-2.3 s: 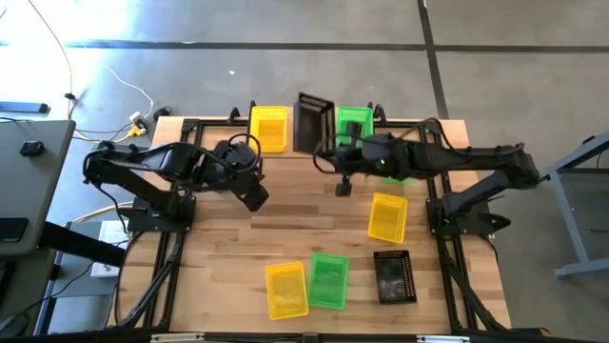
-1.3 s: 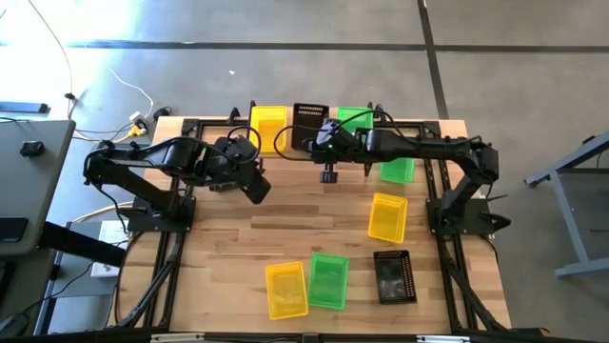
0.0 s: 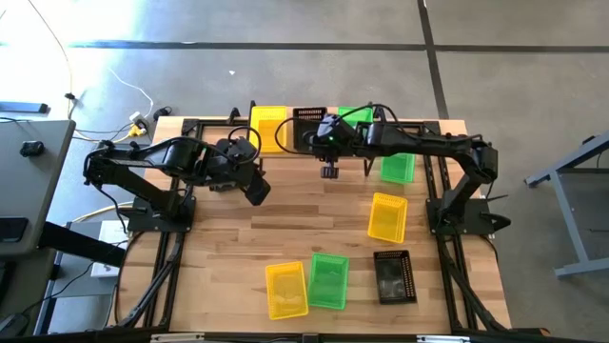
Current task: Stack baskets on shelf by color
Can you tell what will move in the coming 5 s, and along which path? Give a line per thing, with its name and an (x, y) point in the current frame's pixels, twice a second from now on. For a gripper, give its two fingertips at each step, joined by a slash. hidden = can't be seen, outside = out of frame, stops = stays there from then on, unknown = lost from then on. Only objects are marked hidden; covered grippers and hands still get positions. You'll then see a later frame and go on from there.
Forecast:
robot's left gripper: (259, 166)/(265, 172) (259, 160)/(264, 167) (259, 155)/(262, 163) stops
robot's right gripper: (314, 151)/(315, 146) (316, 154)/(317, 148) (329, 153)/(331, 147) (365, 149)/(367, 144) (387, 165)/(389, 160) (385, 178)/(386, 173) (391, 179)/(393, 174) (385, 178)/(387, 174) (382, 180)/(385, 177) (386, 183)/(388, 178) (387, 180)/(389, 176)

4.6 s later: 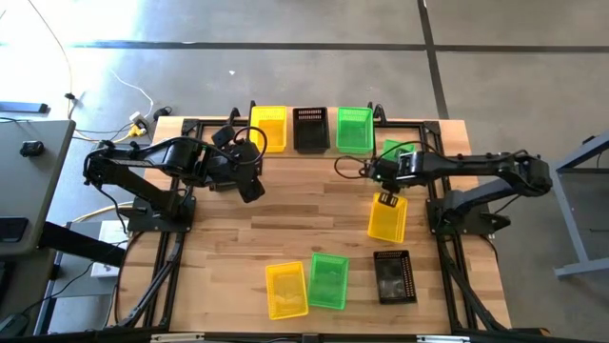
robot's right gripper: (386, 181)/(388, 177) (387, 181)/(389, 176) (389, 182)/(390, 178) (390, 183)/(391, 179) (391, 178)/(393, 172) (390, 176)/(393, 169) (394, 175)/(397, 169) (395, 174)/(396, 171) (399, 179)/(399, 179) (395, 178)/(395, 178) (395, 173)/(395, 173)

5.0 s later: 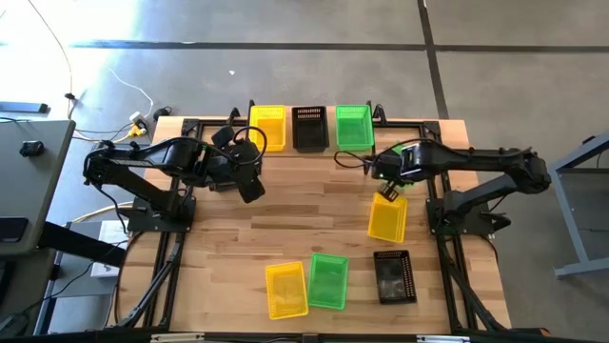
green plastic basket: (402, 166) (399, 148) (384, 136) (370, 124) (355, 112) (354, 120) (354, 120) stops
robot's left gripper: (257, 155)/(261, 162) (257, 155)/(261, 162) (257, 155)/(262, 162) (257, 155)/(262, 162) (255, 154)/(260, 161) (252, 150)/(257, 157) (252, 151)/(257, 158) (252, 152)/(257, 159) (252, 152)/(257, 159) (235, 158)/(239, 165) (227, 182)/(230, 189)
robot's right gripper: (395, 173)/(395, 173) (399, 158)/(399, 158) (398, 133)/(398, 133) (380, 114)/(380, 114) (360, 126)/(360, 126) (356, 135)/(356, 135) (356, 136)/(356, 136) (352, 138)/(352, 138) (350, 140)/(352, 133) (348, 136)/(352, 128) (345, 141)/(349, 134)

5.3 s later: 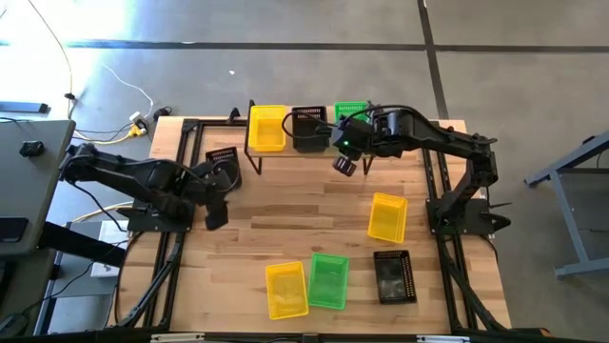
black plastic basket: (224, 170) (224, 170) (224, 170) (224, 170) (223, 170) (223, 172) (222, 173) (225, 165) (245, 137) (272, 97) (289, 78)
robot's left gripper: (226, 196)/(229, 203) (234, 200)/(236, 207) (230, 191)/(233, 197) (226, 185)/(229, 191) (223, 186)/(226, 191) (226, 196)/(226, 196) (229, 196)/(229, 196) (230, 191)/(230, 191) (248, 165)/(248, 165) (281, 130)/(281, 130) (295, 96)/(295, 96)
robot's right gripper: (344, 142)/(348, 135) (348, 133)/(352, 125) (360, 119)/(363, 111) (361, 118)/(364, 110) (361, 118)/(365, 110) (361, 118)/(365, 110) (361, 119)/(366, 112) (364, 122)/(369, 116) (367, 123)/(374, 118) (366, 124)/(374, 120) (372, 112)/(380, 109)

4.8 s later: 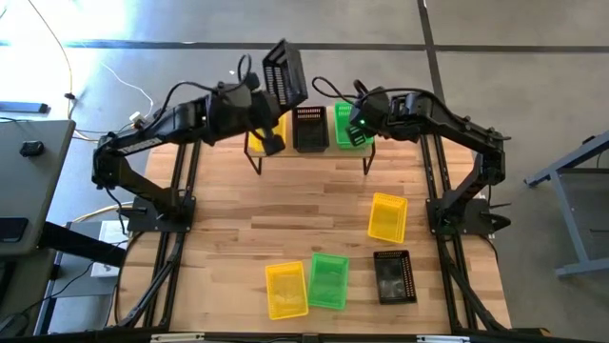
black plastic basket: (285, 76) (296, 80) (305, 104) (307, 117) (306, 118) (305, 118) (306, 122) (308, 125) stops
robot's left gripper: (290, 108)/(290, 108) (298, 102)/(298, 102) (306, 129)/(306, 129) (307, 142)/(307, 142) (305, 142)/(305, 142) (303, 141)/(303, 141) (304, 138)/(304, 142) (303, 135)/(304, 140) (285, 136)/(286, 142) (271, 169)/(271, 175) (271, 180)/(271, 186)
robot's right gripper: (368, 120)/(375, 117) (378, 106)/(387, 104) (379, 106)/(387, 103) (379, 106)/(387, 103) (378, 108)/(386, 105) (378, 108)/(386, 105) (378, 108)/(386, 105) (373, 118)/(380, 114) (360, 149)/(367, 144) (357, 192)/(363, 186) (374, 223)/(381, 219)

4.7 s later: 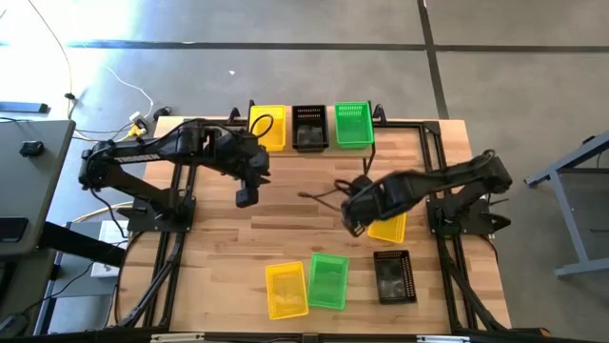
yellow plastic basket: (387, 217) (387, 217) (386, 217) (384, 218) (382, 218) (362, 214) (333, 208) (315, 208) (311, 203) (307, 198) (303, 194)
robot's left gripper: (270, 176)/(270, 182) (271, 181)/(271, 187) (271, 181)/(271, 187) (271, 181)/(271, 187) (271, 181)/(271, 187) (271, 182)/(271, 188) (271, 195)/(270, 200) (269, 208)/(269, 214) (277, 214)/(277, 220) (293, 224)/(294, 231) (295, 217)/(295, 227)
robot's right gripper: (362, 211)/(368, 206) (384, 224)/(391, 221) (401, 220)/(409, 219) (400, 220)/(407, 220) (399, 220)/(400, 220) (378, 213)/(378, 213) (347, 206)/(347, 206) (328, 203)/(328, 203) (322, 193)/(322, 193) (322, 191)/(322, 191) (317, 188)/(317, 188)

